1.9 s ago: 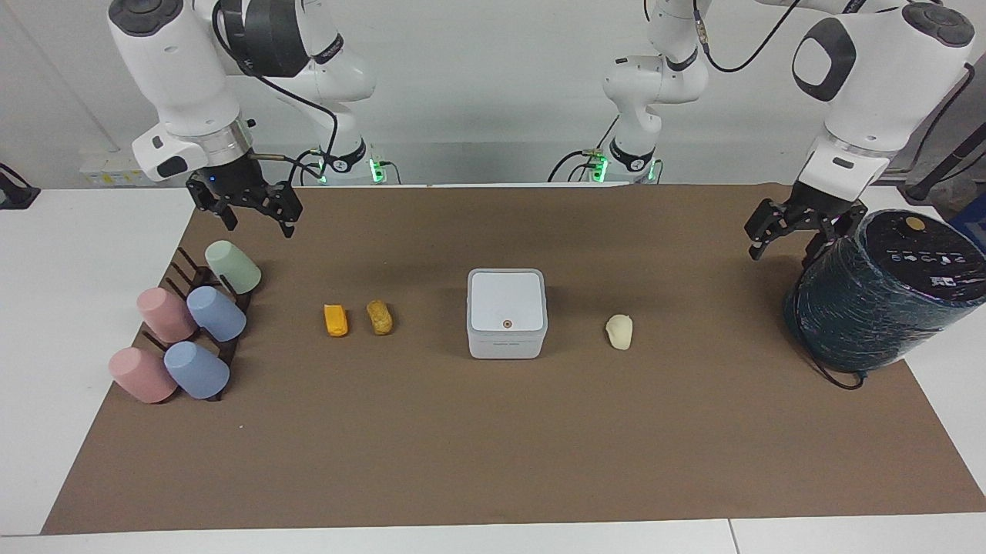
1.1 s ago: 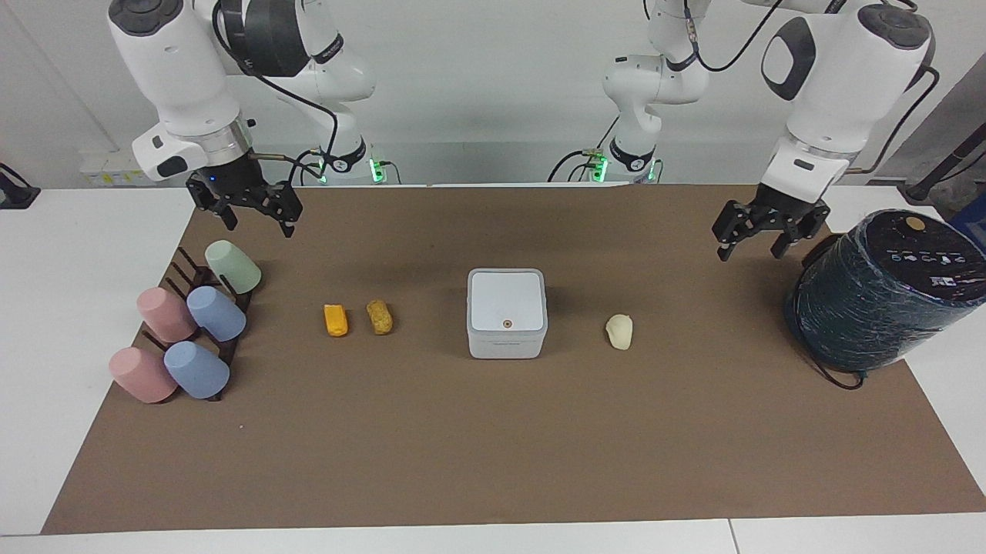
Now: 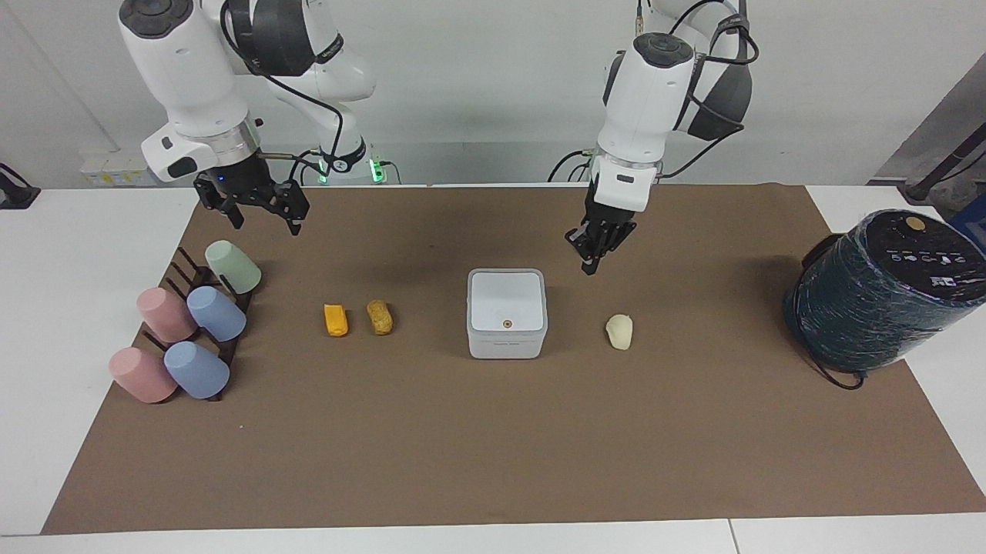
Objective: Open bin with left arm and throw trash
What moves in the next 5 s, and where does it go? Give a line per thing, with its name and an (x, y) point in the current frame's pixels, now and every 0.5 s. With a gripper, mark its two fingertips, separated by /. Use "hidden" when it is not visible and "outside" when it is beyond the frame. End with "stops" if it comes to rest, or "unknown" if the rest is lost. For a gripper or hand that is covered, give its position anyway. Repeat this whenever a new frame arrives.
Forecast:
white bin lid: (507, 300) (507, 300) (507, 300) (507, 300) (507, 300) (507, 291) (507, 275) (507, 265) stops
robot's left gripper: (588, 272)/(588, 272) (543, 296)/(544, 296) (524, 296)/(525, 296) (506, 303)/(506, 303) (501, 308)/(501, 308) (502, 303)/(502, 303) (541, 298)/(541, 298) (593, 312)/(593, 312) (620, 326)/(639, 324) (617, 334)/(644, 334) (615, 342)/(636, 342)
robot's right gripper: (242, 225)/(294, 231) (245, 225)/(297, 231) (246, 228)/(298, 234) (245, 230)/(297, 236) (245, 231)/(297, 237) (251, 251)/(302, 257) (289, 286)/(335, 287) (315, 317)/(358, 314) (314, 323)/(344, 321) stops

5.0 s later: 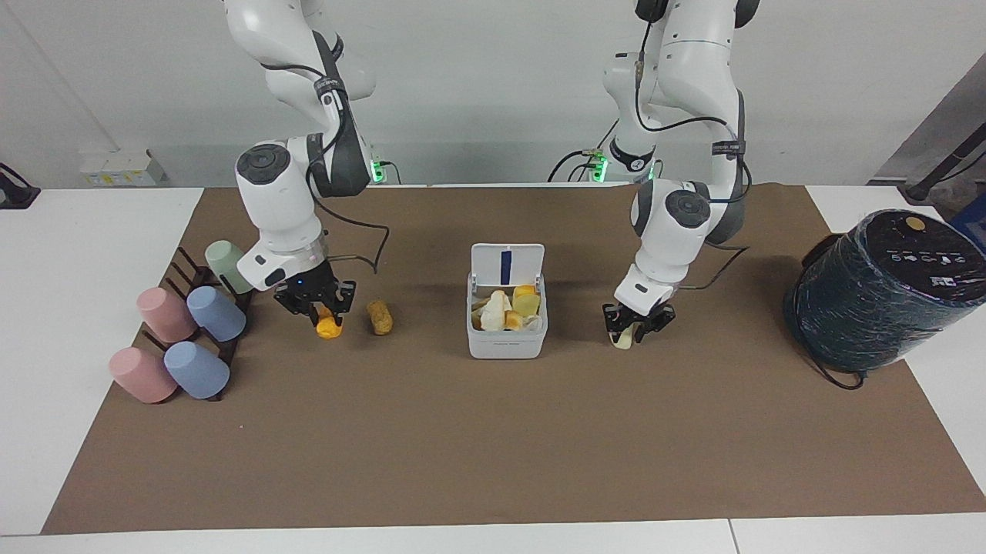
bright orange food scrap: (328, 323) (356, 320) (416, 314) (466, 303) (485, 308) (487, 319) stops
cream food scrap: (621, 331) (619, 331) (614, 327) (579, 314) (559, 308) (553, 309) (524, 306) (506, 303) (524, 306) stops
robot's left gripper: (614, 342)/(637, 342) (622, 341)/(626, 341) (625, 339)/(628, 339) (579, 319)/(582, 319) (562, 314)/(566, 313) (566, 316)/(569, 316) (520, 309)/(523, 309) (505, 304)/(510, 304) (502, 306)/(517, 305) (539, 299)/(552, 297) (641, 299)/(655, 297)
robot's right gripper: (318, 324)/(338, 323) (347, 318)/(367, 318) (402, 311)/(421, 313) (467, 298)/(486, 301) (469, 292)/(502, 298) (423, 306)/(467, 314) (356, 324)/(401, 327) (349, 322)/(392, 318) stops

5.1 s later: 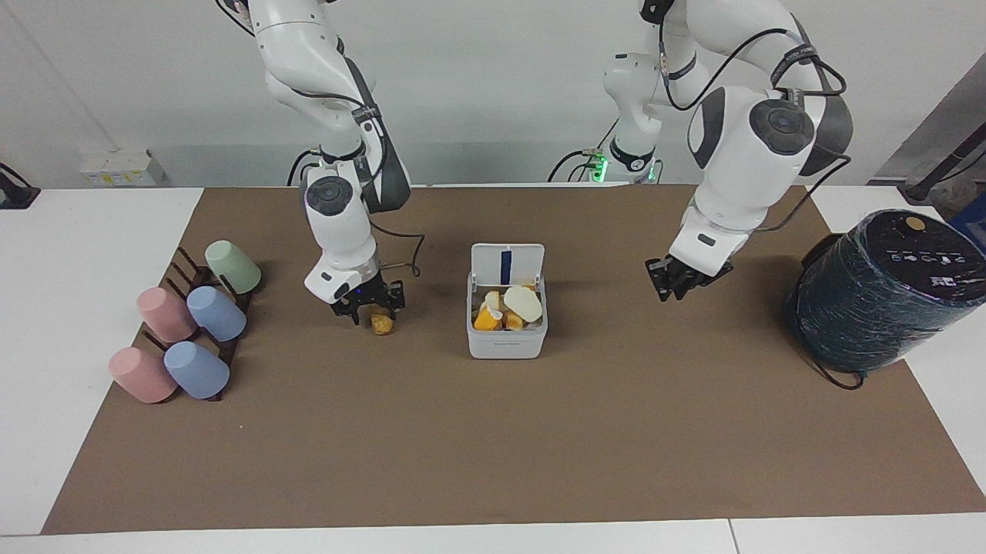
golden brown food scrap: (380, 319) (373, 325) (417, 314) (479, 309) (501, 314) stops
robot's left gripper: (666, 297)/(680, 296) (698, 265)/(716, 264) (681, 256)/(734, 254) (681, 257)/(734, 255) (678, 261)/(731, 259) stops
robot's right gripper: (359, 322)/(393, 318) (364, 325)/(382, 323) (407, 314)/(426, 314) (479, 307)/(497, 309) (493, 314)/(510, 317) (483, 319)/(512, 324) (467, 281)/(512, 287) (375, 284)/(423, 290) (281, 261)/(330, 269) (232, 233)/(283, 243) (240, 225)/(291, 235)

